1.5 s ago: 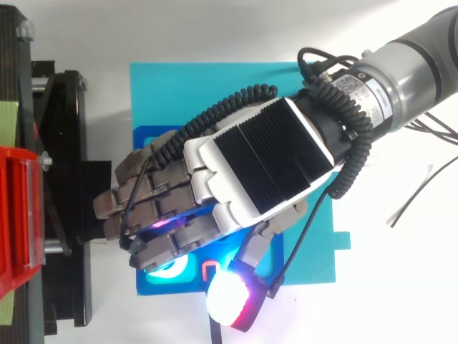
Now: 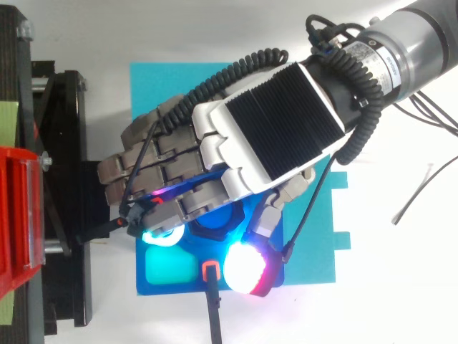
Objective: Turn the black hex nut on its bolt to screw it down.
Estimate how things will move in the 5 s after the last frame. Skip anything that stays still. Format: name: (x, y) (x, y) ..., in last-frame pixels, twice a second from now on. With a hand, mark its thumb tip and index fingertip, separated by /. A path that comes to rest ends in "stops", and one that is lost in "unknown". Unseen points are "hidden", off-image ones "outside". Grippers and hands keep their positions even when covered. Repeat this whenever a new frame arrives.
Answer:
five-fingered robot hand: (243, 273)/(162, 231) (238, 259)/(165, 230) (240, 257)/(166, 229) (239, 257)/(167, 229) (241, 259)/(167, 231) (242, 265)/(154, 237) (281, 248)/(183, 214) (349, 232)/(243, 190) (421, 229)/(303, 179) (405, 212)/(287, 151) (415, 197)/(284, 147)

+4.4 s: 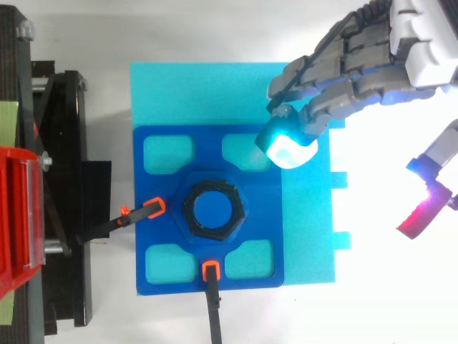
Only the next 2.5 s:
five-fingered robot hand: (405, 215)/(288, 153) (406, 202)/(283, 147) (443, 176)/(286, 139) (452, 150)/(284, 109) (449, 146)/(283, 107) (449, 142)/(283, 107)

